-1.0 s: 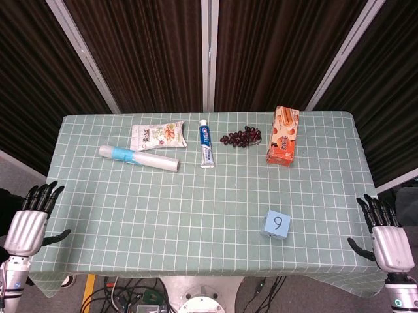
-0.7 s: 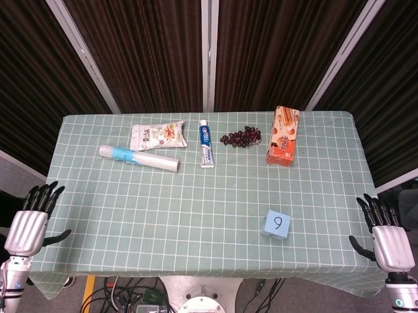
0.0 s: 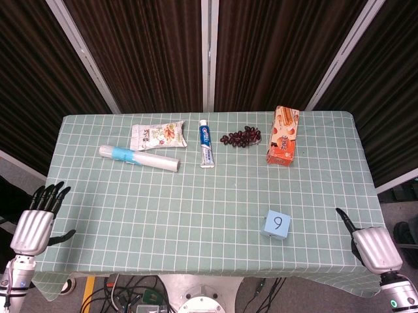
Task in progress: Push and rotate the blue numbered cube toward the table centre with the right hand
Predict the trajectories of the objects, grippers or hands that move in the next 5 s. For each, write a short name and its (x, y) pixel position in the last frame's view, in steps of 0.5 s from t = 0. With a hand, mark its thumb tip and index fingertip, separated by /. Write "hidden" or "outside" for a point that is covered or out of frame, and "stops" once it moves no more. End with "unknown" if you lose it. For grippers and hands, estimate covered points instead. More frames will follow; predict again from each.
blue numbered cube: (276, 225) (276, 225) (276, 225) (264, 221) (258, 216) (254, 212) (248, 210) (248, 213) (249, 211) stops
left robot hand: (75, 231)/(71, 187) (75, 231)/(71, 187) (71, 230)/(65, 187) (68, 230)/(61, 186) (66, 229)/(59, 186) (64, 229)/(56, 186) (61, 230)/(52, 186) stops
right robot hand: (355, 245)/(336, 209) (332, 252)/(311, 229) (310, 250)/(289, 233) (291, 246)/(269, 231) (277, 238)/(256, 224) (265, 229)/(245, 217) (253, 222)/(235, 213) (251, 225)/(231, 215) (253, 219)/(234, 206) (255, 217)/(235, 203) (259, 205)/(236, 186)

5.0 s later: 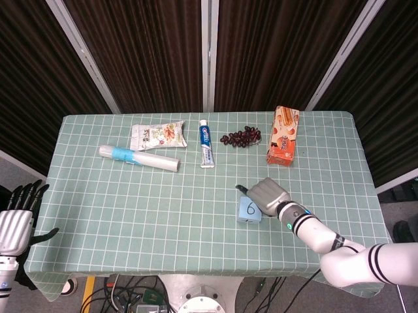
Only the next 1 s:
left robot hand: (59, 228)/(49, 185) (63, 230)/(55, 186) (67, 233)/(58, 189)
right robot hand: (259, 205)/(236, 186) (353, 213)/(338, 172) (364, 243)/(387, 205)

